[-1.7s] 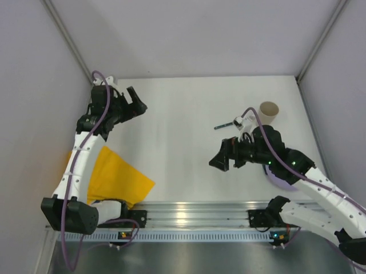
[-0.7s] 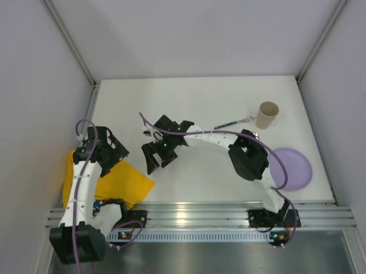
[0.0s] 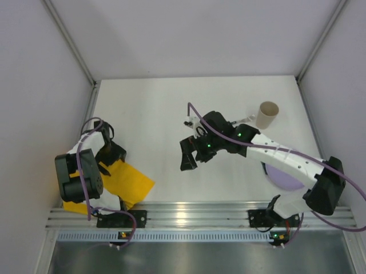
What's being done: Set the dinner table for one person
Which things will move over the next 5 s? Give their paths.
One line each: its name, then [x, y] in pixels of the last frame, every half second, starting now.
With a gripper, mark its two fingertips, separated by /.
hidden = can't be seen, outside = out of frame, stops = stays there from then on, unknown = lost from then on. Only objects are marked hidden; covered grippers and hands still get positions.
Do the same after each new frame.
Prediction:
yellow placemat: [103, 180] [128, 171] [153, 162] [174, 155] stops
green-handled fork: [234, 123] [234, 123] [234, 123] [234, 123] [234, 123] [234, 123] [234, 123] [234, 123] [234, 122] [228, 109] [190, 116]
robot's left gripper: [110, 175]/[123, 162] [126, 160]/[126, 160] [193, 139]/[193, 139] [223, 147]/[223, 147] [222, 144]/[238, 145] [230, 121]/[242, 128] [230, 119]/[241, 127] [232, 120]/[240, 127] [236, 123]/[237, 123] [244, 112]/[245, 112] [183, 96]/[185, 96]
robot's right gripper: [181, 168]/[196, 159] [198, 167]/[214, 159] [210, 160]/[228, 153] [223, 159]/[242, 152] [229, 151]/[250, 146] [241, 157]/[264, 155] [244, 162]/[268, 161] [243, 162]/[267, 161] [244, 164]/[267, 162] [244, 165]/[267, 163] [233, 150]/[254, 149]

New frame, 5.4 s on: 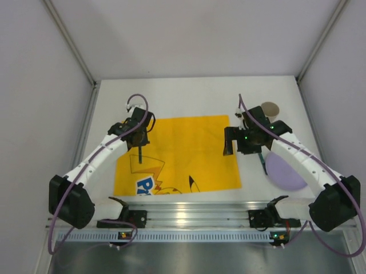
green-handled fork: [140, 143] [138, 151] [142, 159] stops
green-handled spoon: [260, 154] [260, 154] [260, 154] [260, 154] [259, 153] [248, 150] [218, 150] [218, 155] stops
beige cup: [267, 115] [267, 115] hidden [267, 114] [269, 111] [269, 111] [269, 111] [269, 111] [269, 111] [268, 110] [256, 102]
robot's left gripper: [139, 141]/[141, 141] [138, 152]/[139, 152] [135, 156]/[149, 155] [138, 134]/[152, 134] [134, 136]/[149, 136] [135, 137]/[149, 135] [132, 132]/[151, 128] [124, 135]/[144, 131] [130, 137]/[148, 132] [138, 132]/[155, 129] [140, 131]/[156, 127]
robot's right gripper: [225, 153]/[244, 152] [223, 155]/[242, 155] [236, 140]/[255, 145] [244, 147]/[263, 153] [255, 152]/[260, 153] [249, 142]/[250, 142] [217, 151]/[218, 152] [208, 151]/[224, 151] [270, 102]/[287, 112] [278, 111]/[286, 117] [264, 102]/[264, 102]

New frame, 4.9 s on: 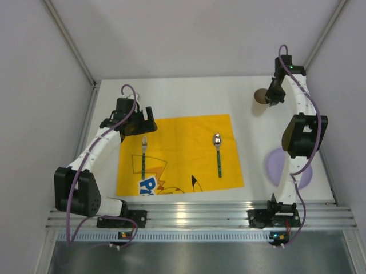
beige cup: [261, 102] [222, 100] [217, 120] [217, 120] [245, 136] stops
purple plate: [289, 168] [289, 168] [289, 168] [289, 168] [289, 169] [290, 170] [255, 136] [205, 134] [181, 155] stops
robot's left gripper: [140, 131]/[156, 128] [138, 130]/[155, 126] [133, 136]/[151, 132] [134, 137]/[152, 132] [139, 138]/[156, 134] [139, 139]/[156, 135] [136, 138]/[153, 134] [107, 138]/[127, 130] [94, 152]/[116, 143] [102, 151]/[123, 142] [112, 145]/[132, 137]
robot's right gripper: [268, 105]/[269, 106] [231, 103]/[232, 103] [224, 120]/[228, 121] [225, 118]/[243, 120] [260, 152]/[278, 160] [266, 166]/[269, 167] [254, 120]/[255, 120] [171, 147]/[172, 147] [156, 166]/[168, 161] [227, 123]/[247, 128] [253, 137]/[269, 150]

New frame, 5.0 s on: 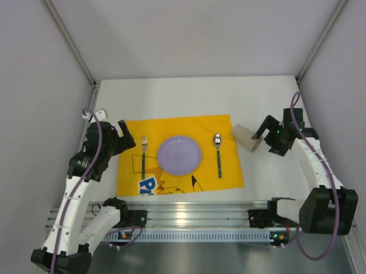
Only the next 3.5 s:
beige cup: [247, 138] [252, 131] [241, 117] [225, 111] [226, 119] stops
robot's left gripper: [111, 146]/[132, 138] [109, 139]/[130, 132] [109, 138]/[130, 132] [112, 146]/[133, 140] [114, 146]/[135, 141] [115, 145]/[136, 140] [120, 140]/[140, 135] [117, 144]/[138, 138]
robot's right gripper: [253, 138]/[269, 150] [248, 134]/[260, 144] [251, 112]/[251, 112] [215, 113]/[215, 113] [214, 123]/[222, 121] [209, 116]/[228, 111] [225, 127]/[247, 123] [236, 172]/[251, 170]

